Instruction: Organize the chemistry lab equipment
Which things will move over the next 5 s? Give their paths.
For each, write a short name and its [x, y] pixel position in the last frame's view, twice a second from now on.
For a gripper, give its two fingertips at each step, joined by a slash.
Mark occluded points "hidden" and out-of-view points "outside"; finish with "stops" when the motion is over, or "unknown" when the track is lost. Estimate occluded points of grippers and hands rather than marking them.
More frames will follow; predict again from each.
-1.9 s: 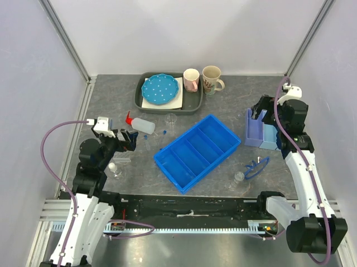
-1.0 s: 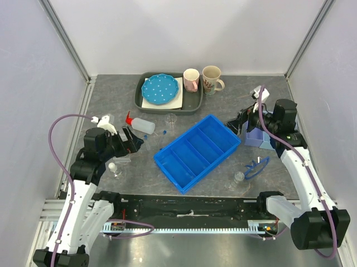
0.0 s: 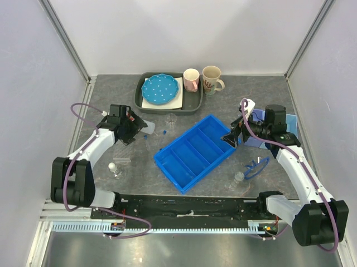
wash bottle with red nozzle: [141, 125] [141, 125] [139, 124] [141, 117] [169, 129] [197, 135] [212, 129] [221, 126] [219, 129] [218, 135] [219, 138]
test tube with blue cap: [147, 142] [147, 142] [142, 145] [137, 148] hidden hidden hidden hidden hidden hidden hidden
robot's left gripper: [135, 138]/[146, 126] [138, 131]/[147, 119] [140, 128]/[144, 123] [139, 115]/[143, 110] [167, 130]/[172, 127] [197, 138]/[203, 135] [215, 132]/[220, 128] [220, 132]/[230, 125] [219, 135]/[228, 128] [215, 139]/[226, 131] [201, 132]/[214, 126]
robot's right gripper: [221, 137]/[231, 124] [221, 137]/[231, 125] [221, 137]/[231, 125] [221, 138]/[231, 125] [222, 137]/[233, 124] [225, 135]/[236, 122] [228, 132]/[241, 119] stops

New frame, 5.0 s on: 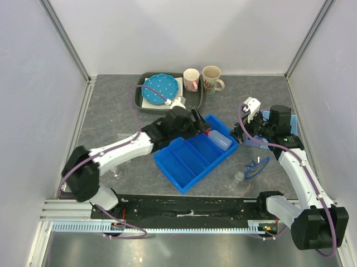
small clear glass jar: [237, 180] [237, 180] [237, 180] [237, 180] [237, 180] hidden [228, 164] [212, 147] [206, 145] [203, 144] [202, 144]
robot's left gripper: [197, 132]/[210, 126] [140, 125]/[158, 129] [136, 136]/[155, 143] stops
robot's right gripper: [229, 132]/[241, 119] [228, 138]/[237, 123] [228, 166]/[227, 146] [238, 180]/[233, 161] [240, 188]/[233, 169] [238, 184]/[234, 174] [232, 173]/[229, 162] [214, 150]/[212, 140] [207, 148]/[205, 139] [204, 148]/[202, 134] [202, 144]/[201, 127]

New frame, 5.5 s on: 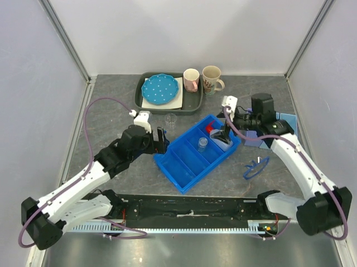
clear glass beaker: [171, 121] [171, 121] [171, 121] [171, 121] [170, 122] [165, 127] [176, 144] [186, 156] [190, 159] stops
robot's left gripper: [150, 140]/[168, 141] [157, 129]/[172, 122] [161, 126]/[173, 121] [160, 125]/[170, 122] [164, 123]/[164, 123] [160, 126]/[160, 126] [172, 142]/[172, 142] [183, 157]/[183, 157] [185, 156]/[185, 156] [181, 152]/[191, 155] [164, 140]/[179, 146]
robot's right gripper: [211, 135]/[216, 117] [215, 132]/[223, 116] [215, 133]/[223, 117] [215, 134]/[223, 118] [215, 135]/[223, 120] [216, 136]/[223, 120] [218, 137]/[226, 122] [222, 136]/[229, 122] stops

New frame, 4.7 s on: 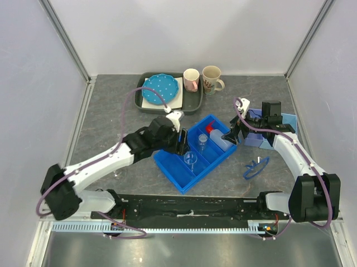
glass flask with white cap: [115, 171] [115, 171] [115, 171] [115, 171] [115, 171] [115, 171] [115, 170] [118, 163] [123, 155] [145, 149] [168, 155]
robot's left gripper: [178, 145]/[190, 149] [148, 143]/[165, 147] [119, 156]/[139, 150] [103, 165]/[118, 151] [107, 178]/[119, 162] [112, 179]/[123, 164] [113, 179]/[122, 165] [113, 178]/[122, 163] [118, 163]/[129, 149] [143, 151]/[155, 144] [164, 155]/[177, 156]

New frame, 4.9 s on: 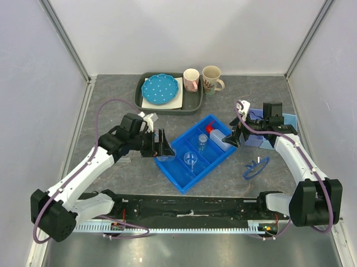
glass flask with white cap: [166, 154] [173, 159] [174, 163] [175, 167] stops
robot's left gripper: [161, 155]/[174, 154] [168, 157]/[182, 162] [168, 160]/[181, 169] [167, 164]/[179, 174] [167, 164]/[179, 174] [168, 160]/[182, 171] [169, 143]/[184, 155] [138, 134]/[155, 140] stops
robot's right gripper: [223, 139]/[229, 124] [223, 139]/[229, 124] [223, 139]/[229, 124] [223, 139]/[229, 124] [223, 139]/[229, 124] [223, 140]/[230, 125] [225, 139]/[232, 124] [237, 144]/[247, 129] [253, 167]/[252, 149] [257, 173]/[253, 160] [255, 169]/[253, 161]

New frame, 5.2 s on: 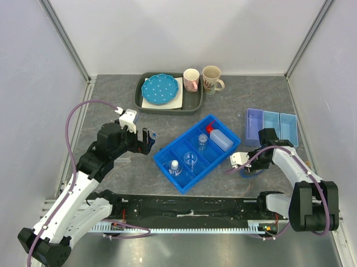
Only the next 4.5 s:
blue safety glasses: [254, 169] [254, 158] [254, 141] [254, 122] [255, 120] [255, 123] [255, 124] stops
robot's right gripper: [254, 167]/[253, 163] [253, 163]/[253, 162] [256, 135]/[256, 135] [261, 118]/[262, 118] [260, 122]/[260, 122] [260, 124]/[261, 124] [259, 126]/[260, 126] [257, 126]/[261, 127] [257, 122]/[265, 122] [254, 128]/[266, 122]

